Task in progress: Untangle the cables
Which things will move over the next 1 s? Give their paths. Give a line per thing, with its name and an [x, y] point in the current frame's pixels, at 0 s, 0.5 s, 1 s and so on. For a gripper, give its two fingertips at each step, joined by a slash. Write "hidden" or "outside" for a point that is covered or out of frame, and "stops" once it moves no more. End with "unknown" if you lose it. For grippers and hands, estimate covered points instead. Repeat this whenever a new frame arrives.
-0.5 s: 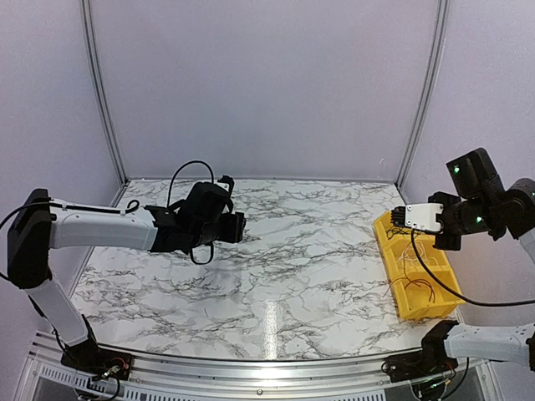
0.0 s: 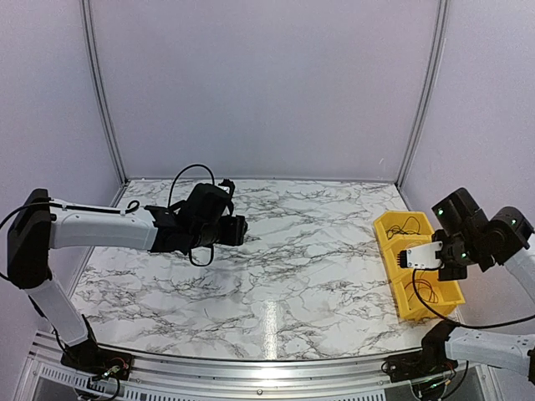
robot's right gripper: [435, 258]/[435, 258] [438, 275]/[438, 275] [443, 283]/[441, 260]

